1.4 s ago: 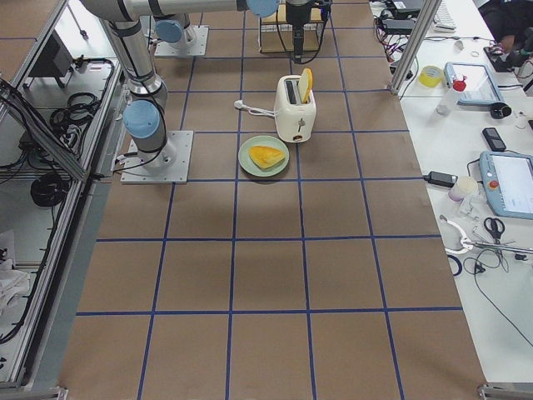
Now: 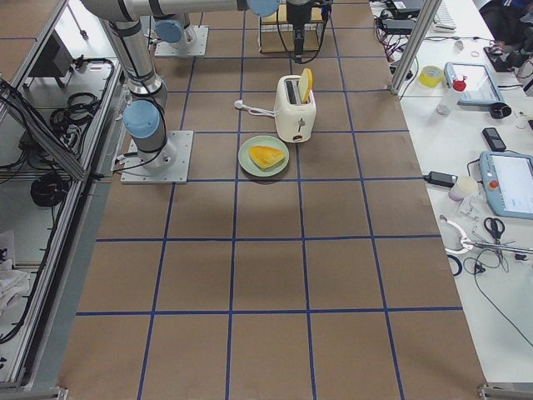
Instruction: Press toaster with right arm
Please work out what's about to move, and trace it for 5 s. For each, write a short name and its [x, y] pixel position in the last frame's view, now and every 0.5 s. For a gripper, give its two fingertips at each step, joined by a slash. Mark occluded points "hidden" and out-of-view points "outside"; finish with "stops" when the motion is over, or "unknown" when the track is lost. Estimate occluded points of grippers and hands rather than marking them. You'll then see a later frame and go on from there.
robot's right gripper: [298, 48]/[298, 63] [299, 58]/[298, 62] [306, 71]/[306, 71] [308, 94]/[308, 94] [308, 107]/[308, 107] [304, 114]/[304, 115] [303, 120]/[303, 120] [304, 122]/[304, 122] [303, 126]/[303, 126] stops

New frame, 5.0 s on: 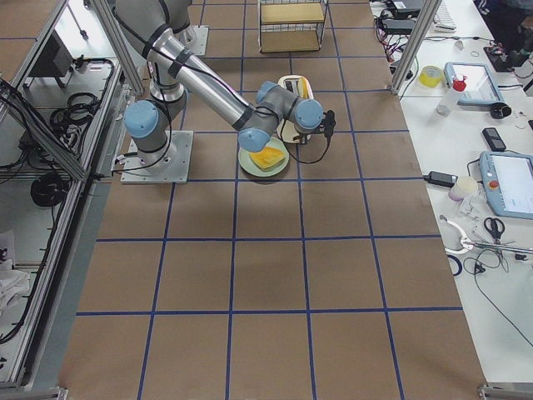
robot's right gripper: [303, 130]/[303, 130] [301, 131]/[301, 131] [301, 131]/[301, 131] [303, 129]/[303, 129] [305, 121]/[305, 122] [308, 107]/[308, 107] [304, 87]/[304, 87] [298, 70]/[298, 70] [296, 62]/[296, 62] [299, 53]/[300, 65] [299, 50]/[300, 65]

